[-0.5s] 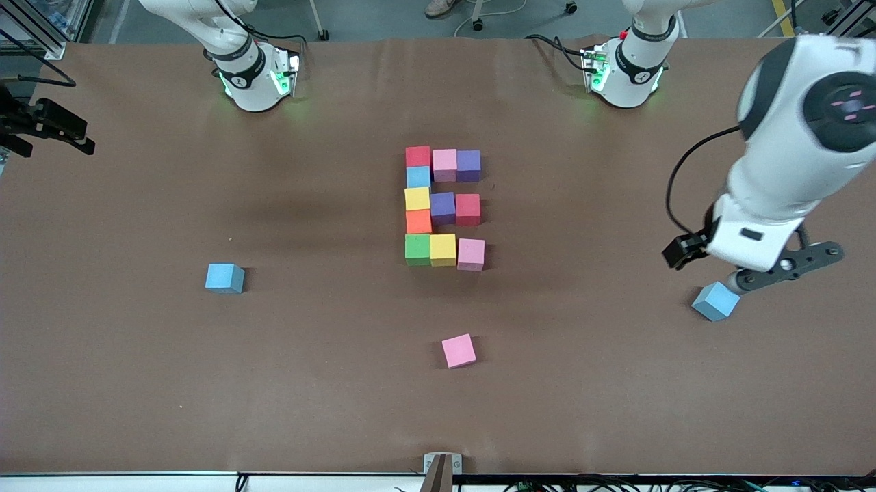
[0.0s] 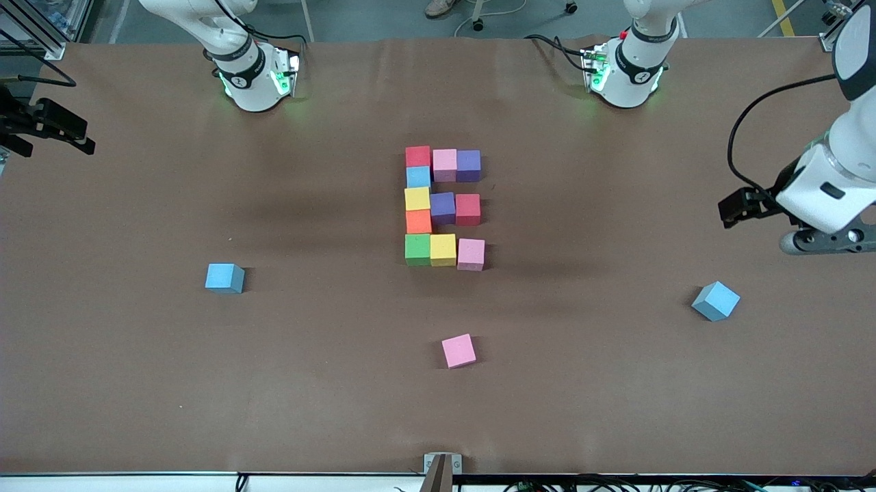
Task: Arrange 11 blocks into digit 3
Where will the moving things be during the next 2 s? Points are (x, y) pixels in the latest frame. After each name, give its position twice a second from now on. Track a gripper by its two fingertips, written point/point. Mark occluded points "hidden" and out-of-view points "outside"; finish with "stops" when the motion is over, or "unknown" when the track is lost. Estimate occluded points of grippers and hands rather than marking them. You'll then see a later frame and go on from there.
robot's left gripper: (728, 225)/(788, 221) (733, 174)/(800, 173) (743, 175)/(803, 174) (731, 149)/(790, 148) (729, 140)/(788, 139)

